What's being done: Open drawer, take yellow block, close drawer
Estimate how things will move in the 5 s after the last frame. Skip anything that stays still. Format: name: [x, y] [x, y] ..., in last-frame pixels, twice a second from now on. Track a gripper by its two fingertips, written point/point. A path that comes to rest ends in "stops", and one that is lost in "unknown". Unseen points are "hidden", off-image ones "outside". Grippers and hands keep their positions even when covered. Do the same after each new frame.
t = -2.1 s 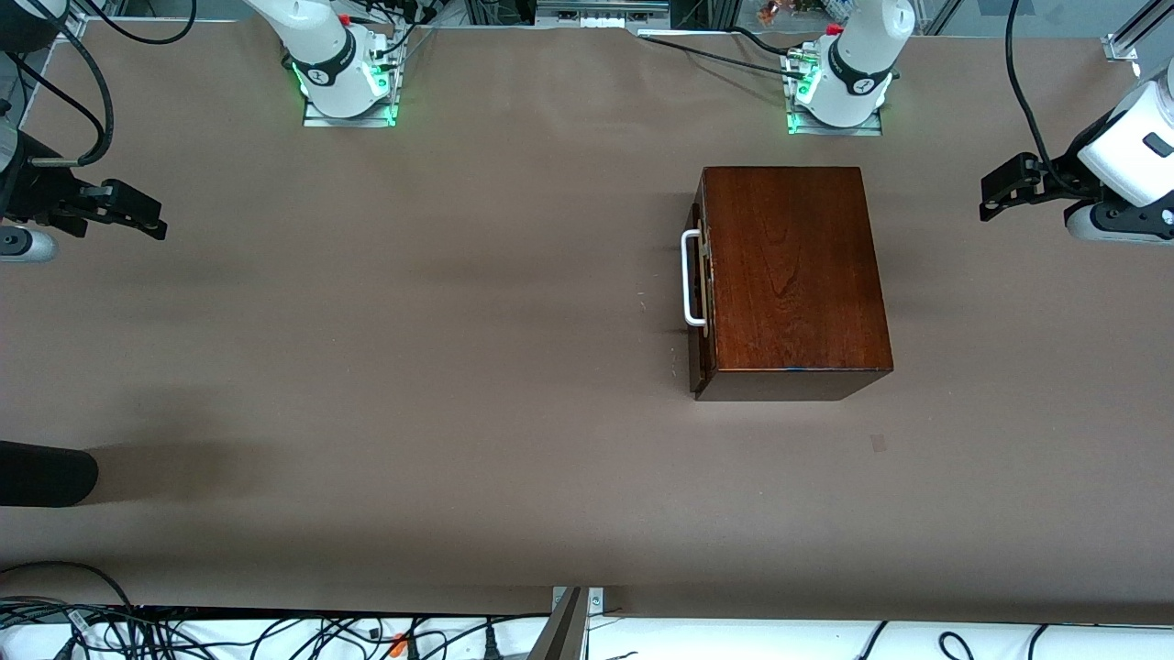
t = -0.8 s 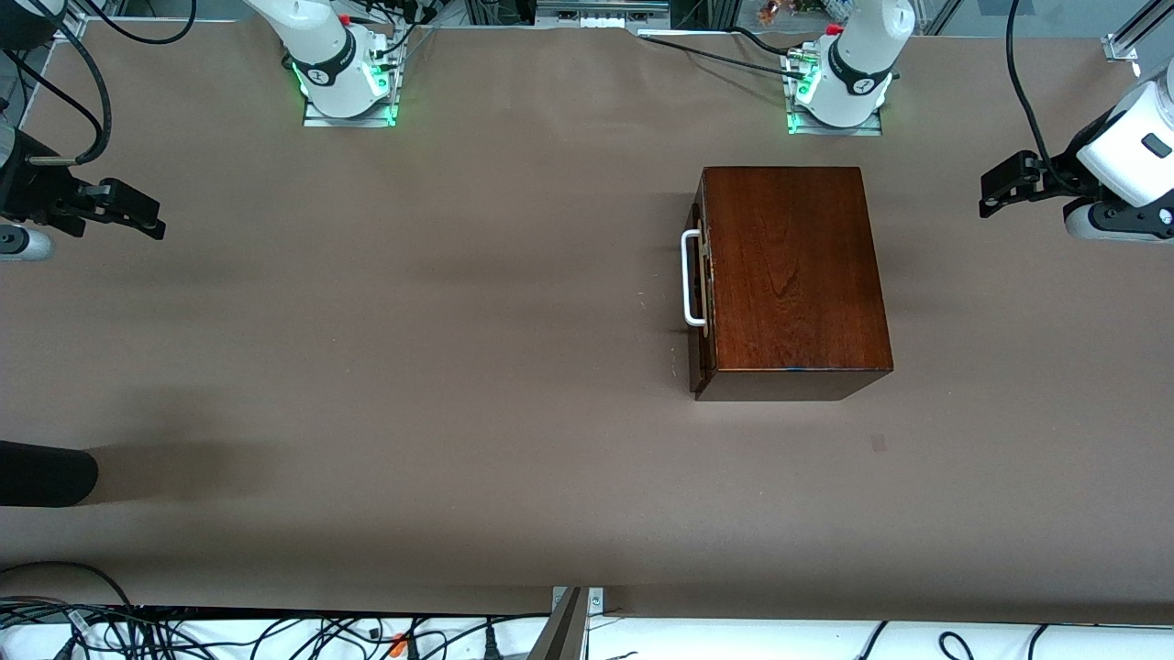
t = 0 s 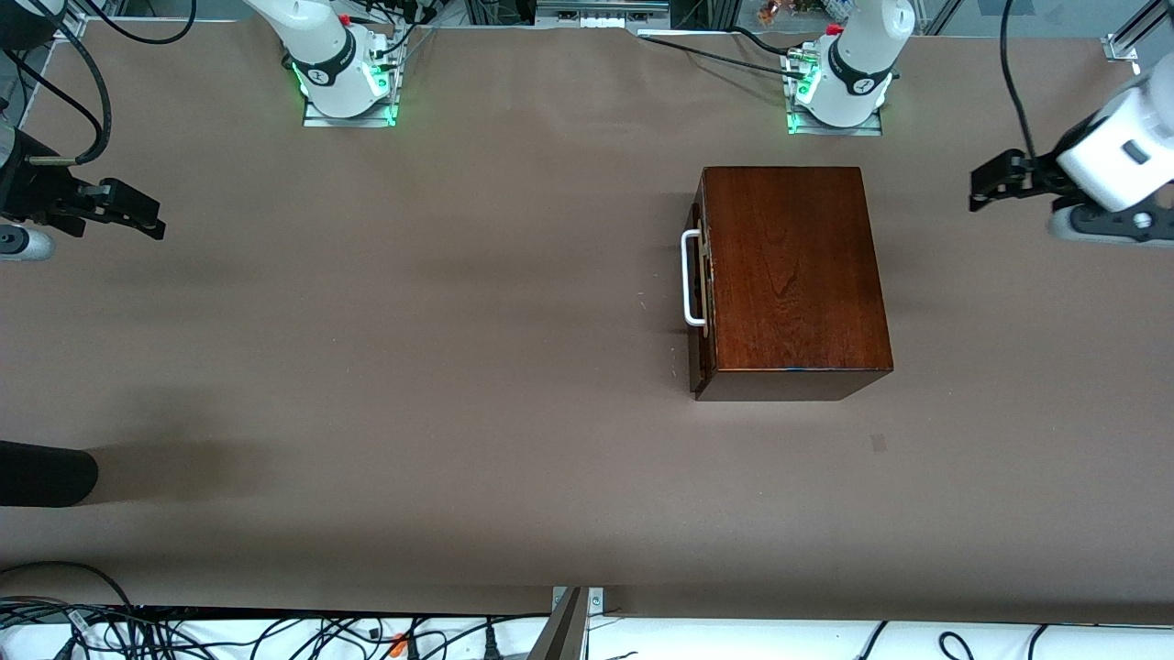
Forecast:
robot's left gripper: [974, 203]/[1051, 209] [844, 215]/[912, 229] [704, 232]/[767, 237] [643, 247]/[699, 251] [629, 266]/[679, 265] [640, 275]/[689, 271] [644, 283]/[693, 277] [642, 286]/[691, 280] [634, 288]/[682, 281] [619, 289]/[669, 282] [614, 290]/[663, 282]

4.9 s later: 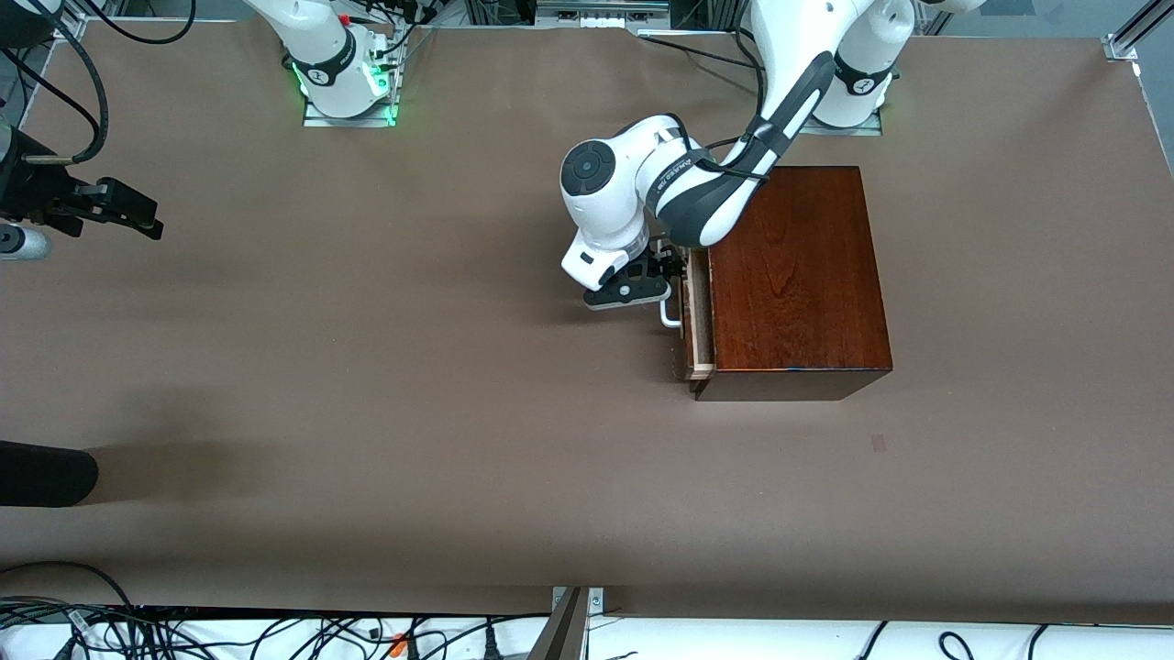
wooden drawer with white handle: [752, 280] [743, 280] [730, 280] [721, 280] [719, 280] stops
yellow block: hidden [699, 231] [686, 231] [679, 231] [676, 231] [674, 231] [671, 231] hidden hidden hidden [668, 229]
robot's left gripper: [615, 290]/[664, 282] [605, 289]/[655, 282] [591, 287]/[641, 281] [583, 285]/[633, 280] [579, 282]/[630, 278] [577, 282]/[627, 278] [577, 282]/[627, 278] [572, 271]/[622, 267] [572, 247]/[626, 244] [667, 235]/[733, 237] [829, 243]/[902, 252]
robot's right gripper: [82, 230]/[156, 232] [82, 230]/[156, 232] [82, 230]/[156, 232] [82, 230]/[156, 232] [82, 230]/[156, 232] [82, 230]/[156, 232] [82, 230]/[156, 232] [82, 230]/[156, 232] [82, 230]/[156, 232] [98, 229]/[171, 233] [238, 198]/[301, 222]

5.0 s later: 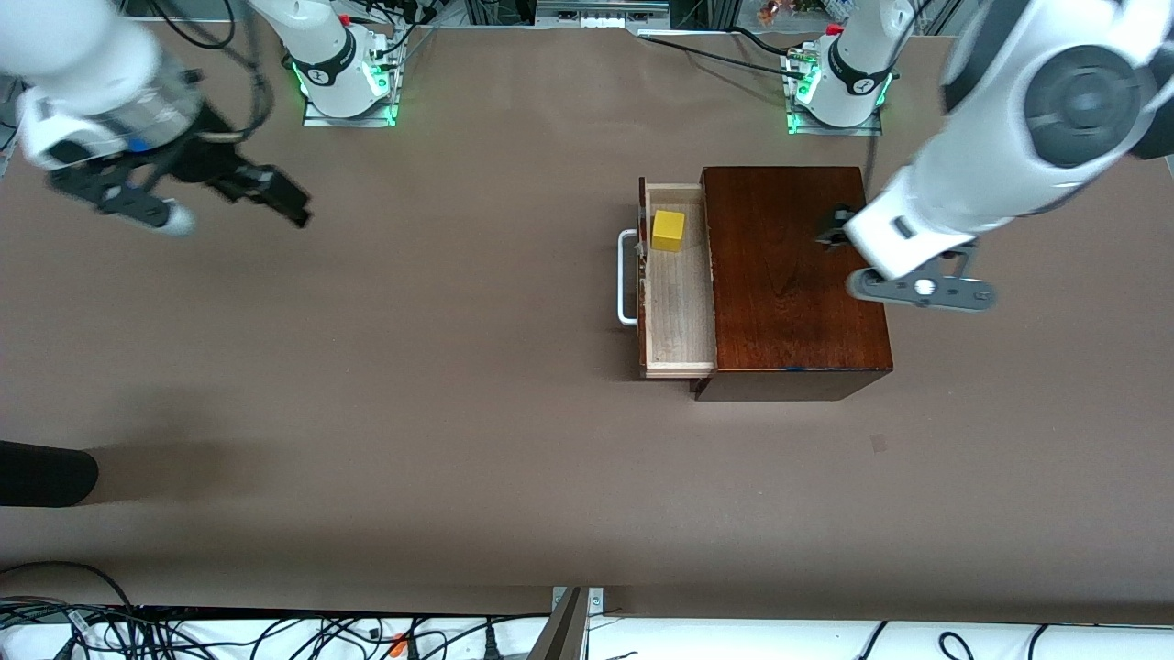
yellow block: [668, 229] [668, 229] [668, 229] [668, 229] [668, 229] [668, 229] [668, 229] [670, 232] [618, 253] [521, 285] [424, 317]
robot's left gripper: [832, 243]/[905, 252] [927, 227]/[1003, 238] [980, 233]/[1057, 238] [977, 232]/[1054, 237] [974, 231]/[1051, 236] stops
robot's right gripper: [243, 197]/[305, 221] [421, 151]/[462, 195] [576, 120]/[591, 172] [651, 161]/[646, 213] [672, 193]/[669, 240] [669, 209]/[667, 254] [667, 213]/[665, 258] [670, 226]/[669, 253] [672, 200]/[671, 229] [590, 210]/[601, 242] [418, 301]/[443, 327]

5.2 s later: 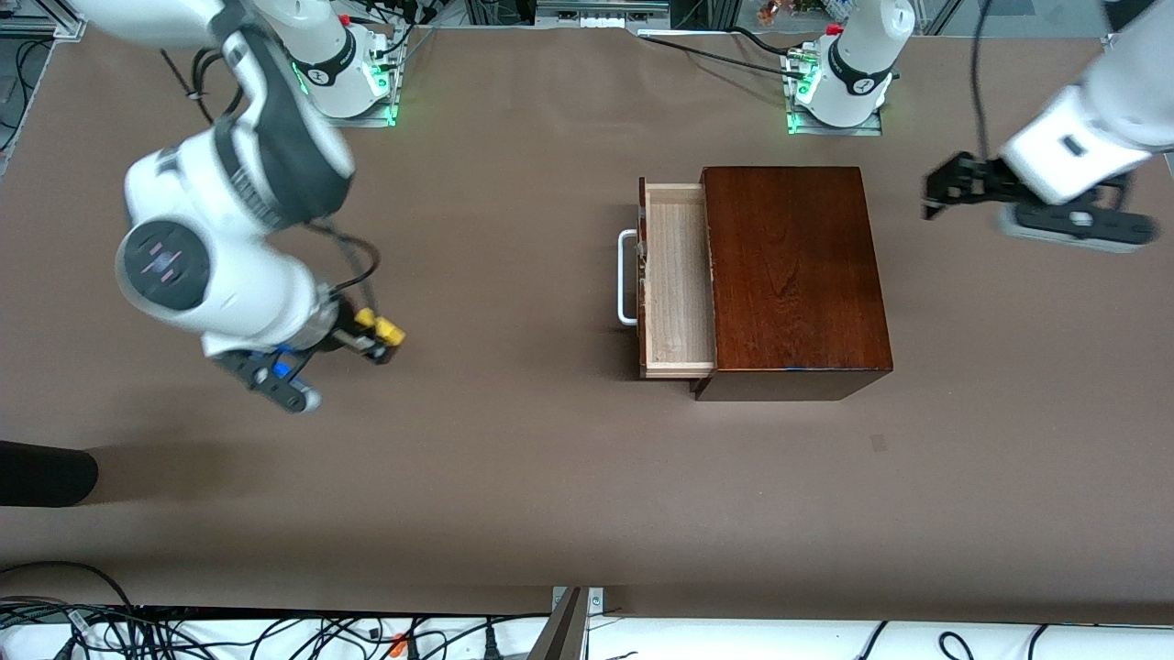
wooden drawer with white handle: [710, 280] [710, 280] [710, 280] [710, 280] [710, 280] [710, 280] [712, 280] [713, 280] [731, 280] [751, 280] [768, 280]
yellow block: [380, 332] [374, 373] [369, 413] [372, 430] [381, 427] [391, 425] stops
robot's left gripper: [928, 213]/[1003, 225] [783, 178]/[845, 207] [673, 185]/[721, 226] [592, 203]/[623, 252] [592, 247]/[591, 299] [592, 240]/[583, 289] [604, 242]/[596, 288] [618, 247]/[611, 293] [632, 250]/[627, 297] [651, 259]/[649, 308] [666, 266]/[667, 316]
robot's right gripper: [357, 328]/[387, 347] [323, 396]/[353, 400] [337, 430]/[367, 427] [373, 429]/[402, 425] [364, 428]/[407, 425] [311, 403]/[366, 406] [207, 352]/[270, 361] [107, 287]/[177, 297] [78, 229]/[152, 239] [64, 223]/[140, 230] [71, 218]/[147, 224]

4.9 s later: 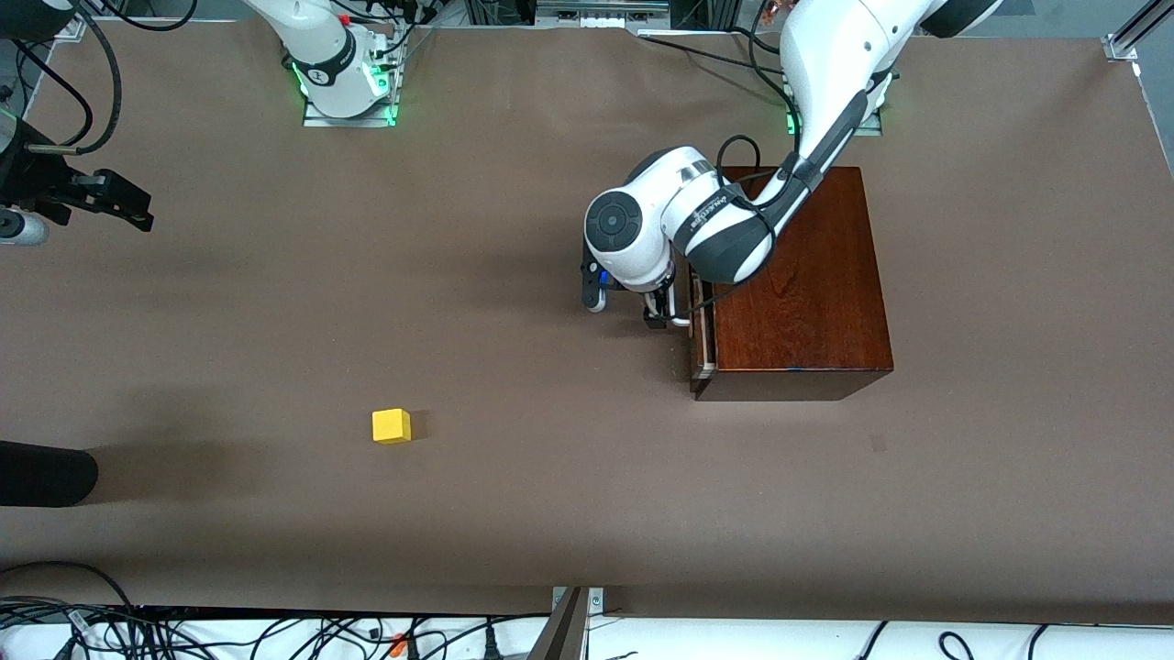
robot's left gripper: [663, 265]/[664, 314] [672, 266]/[673, 316] [675, 266]/[677, 316] [659, 259]/[664, 310] [674, 225]/[709, 273] [814, 226]/[874, 265] [935, 231]/[1011, 256] [1009, 205]/[1088, 213] [986, 214]/[1063, 223] stops
robot's right gripper: [70, 219]/[146, 225] [82, 219]/[157, 223] [90, 219]/[163, 223] [85, 223]/[159, 227] [83, 222]/[156, 227] [86, 218]/[159, 223] stops

